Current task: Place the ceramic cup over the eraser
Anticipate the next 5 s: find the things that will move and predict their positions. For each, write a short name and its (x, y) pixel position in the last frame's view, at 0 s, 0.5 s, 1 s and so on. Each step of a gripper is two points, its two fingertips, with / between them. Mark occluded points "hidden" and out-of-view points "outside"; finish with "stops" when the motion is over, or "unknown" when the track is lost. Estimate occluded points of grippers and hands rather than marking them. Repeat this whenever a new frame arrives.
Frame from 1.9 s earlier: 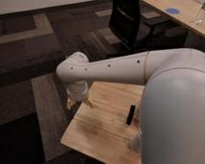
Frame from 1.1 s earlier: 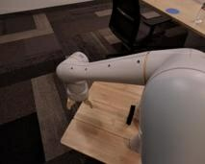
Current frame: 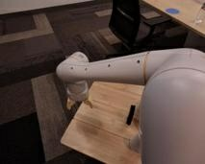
robot's right gripper: (72, 107)/(92, 105) (72, 107)/(92, 105) (72, 107)/(92, 105) (72, 107)/(92, 105) (74, 107)/(95, 105) (78, 110)/(100, 108) (94, 119)/(113, 111) (99, 120)/(115, 106) (100, 120)/(116, 106) (114, 120)/(129, 105) (124, 123)/(138, 108)

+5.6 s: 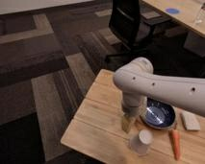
white ceramic cup: (142, 142) (142, 142) (142, 142) (142, 142) (142, 144) (140, 130) (137, 117) (137, 114) (137, 110) (135, 110) (131, 114)
robot's right gripper: (128, 130)/(141, 113) (128, 135)/(141, 117) (133, 139)/(146, 122) (135, 144)/(147, 127) (144, 136)/(145, 135) (139, 118)/(140, 117) (137, 110)/(138, 108) (138, 103)/(140, 101) (137, 100)/(138, 98) (134, 101)/(135, 99) (134, 108)/(135, 106)

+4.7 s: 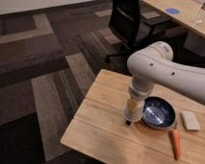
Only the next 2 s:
white ceramic cup: (134, 109) (129, 117) (129, 117) (125, 119) (125, 118)
robot's right gripper: (135, 103)/(136, 102) (130, 109)/(131, 108) (132, 109)/(132, 108) (125, 112)/(125, 111) (124, 118)/(128, 104)

